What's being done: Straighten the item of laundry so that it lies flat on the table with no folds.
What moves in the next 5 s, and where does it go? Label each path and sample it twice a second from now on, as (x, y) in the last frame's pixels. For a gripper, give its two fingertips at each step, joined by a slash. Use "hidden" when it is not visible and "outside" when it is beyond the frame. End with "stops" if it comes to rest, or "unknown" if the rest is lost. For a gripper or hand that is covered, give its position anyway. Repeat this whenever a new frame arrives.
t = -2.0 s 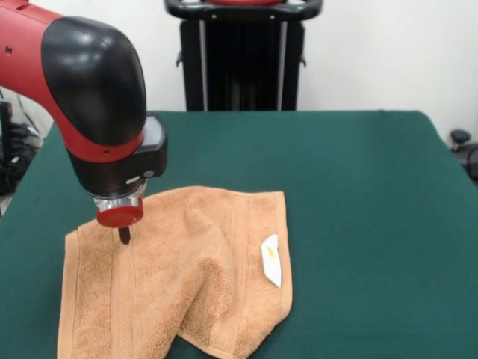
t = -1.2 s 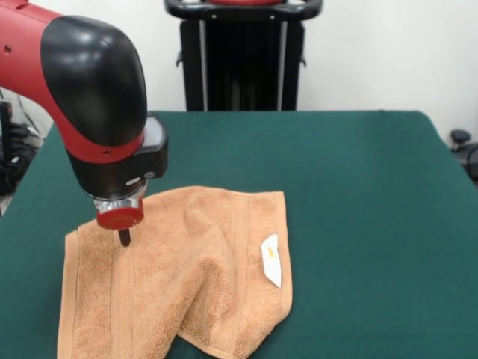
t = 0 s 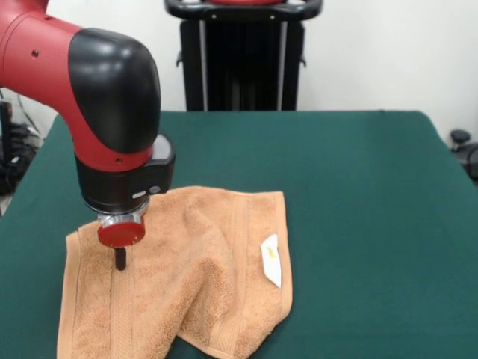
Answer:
orange towel: (173, 274) (173, 274) (173, 274) (173, 274) (175, 273) (180, 267) (183, 260) (187, 255) (193, 252) (198, 243) (199, 230)
gripper: (118, 266)/(115, 242) (118, 266)/(116, 242) (117, 267)/(115, 244) (120, 258)/(120, 258) (121, 257)/(121, 257) (133, 233)/(133, 233) (139, 215)/(139, 215) (151, 207)/(151, 207) (162, 204)/(162, 204) (175, 181)/(175, 181) (177, 167)/(177, 167)

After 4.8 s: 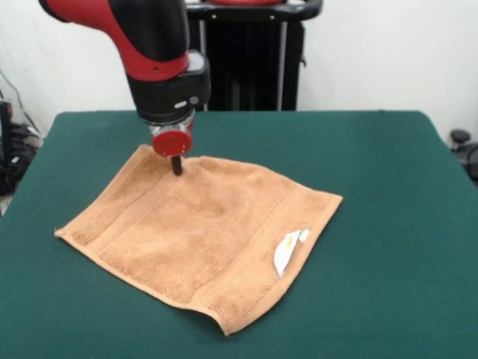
orange towel: (199, 236) (197, 221) (196, 210) (196, 212) (196, 214) (195, 215) (193, 216) stops
gripper: (176, 172)/(176, 172) (177, 154)/(177, 154) (175, 142)/(175, 142) (178, 157)/(176, 145) (184, 167)/(179, 151) (181, 171)/(177, 155) (177, 179)/(173, 162) (177, 179)/(171, 161) stops

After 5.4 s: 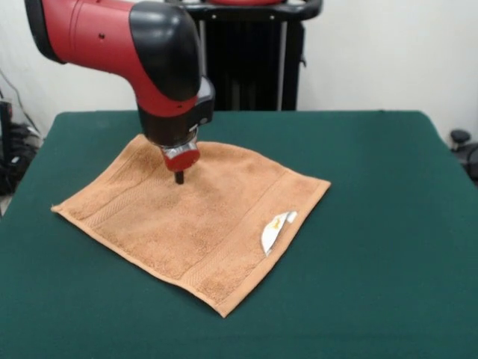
orange towel: (193, 219) (193, 219) (192, 219) (191, 221) (188, 226) (183, 232) (174, 239) (163, 247) stops
gripper: (177, 183)/(168, 164) (176, 183)/(167, 165) (176, 183)/(167, 165) (175, 184)/(166, 166) (170, 190)/(161, 171) (165, 194)/(156, 176) (150, 209)/(141, 190) (130, 225)/(122, 204) (132, 219)/(125, 199) (170, 202)/(162, 184) (233, 191)/(222, 174)

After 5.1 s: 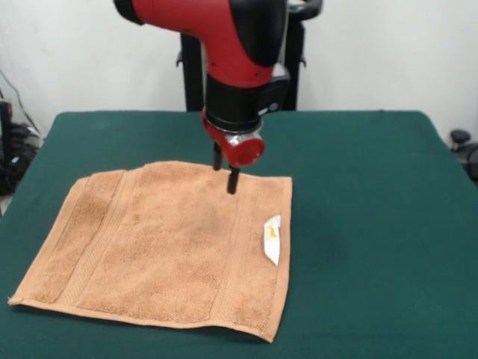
orange towel: (162, 248) (162, 248) (162, 248) (162, 248) (160, 248) (160, 248) (161, 248) (162, 248) (165, 249) (170, 250) (175, 253)
gripper: (229, 191)/(219, 174) (192, 193)/(185, 174) (174, 204)/(168, 187) (146, 214)/(143, 197) (141, 216)/(138, 199) (139, 213)/(138, 197) (148, 202)/(147, 186) (179, 187)/(178, 173) (184, 188)/(183, 174) (201, 191)/(201, 176) (208, 195)/(209, 180)

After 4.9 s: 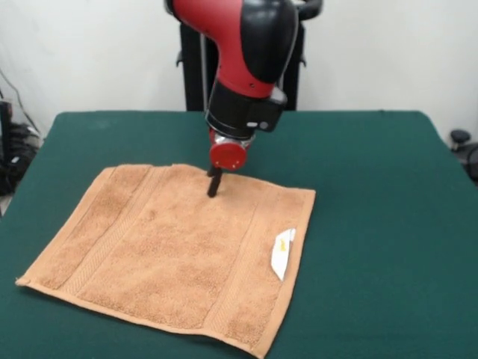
orange towel: (175, 253) (174, 254) (174, 254) (173, 256) (174, 263) (176, 274) (178, 278) (180, 278) (188, 279) (204, 276) (217, 274)
gripper: (209, 194)/(209, 179) (207, 196)/(208, 181) (207, 197)/(210, 182) (209, 203)/(212, 187) (216, 223)/(221, 206) (222, 239)/(229, 221) (225, 244)/(234, 228) (230, 243)/(238, 227) (242, 239)/(250, 225) (263, 234)/(269, 220) (282, 234)/(286, 221)

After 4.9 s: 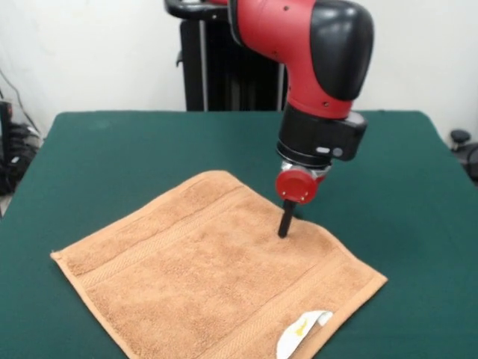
gripper: (280, 234)/(285, 220) (284, 235)/(289, 221) (337, 223)/(337, 209) (381, 199)/(380, 184) (371, 190)/(371, 190) (355, 199)/(355, 199) (354, 199)/(354, 199) (353, 200)/(353, 200) (338, 200)/(338, 200) (324, 205)/(324, 205) (365, 206)/(365, 206)

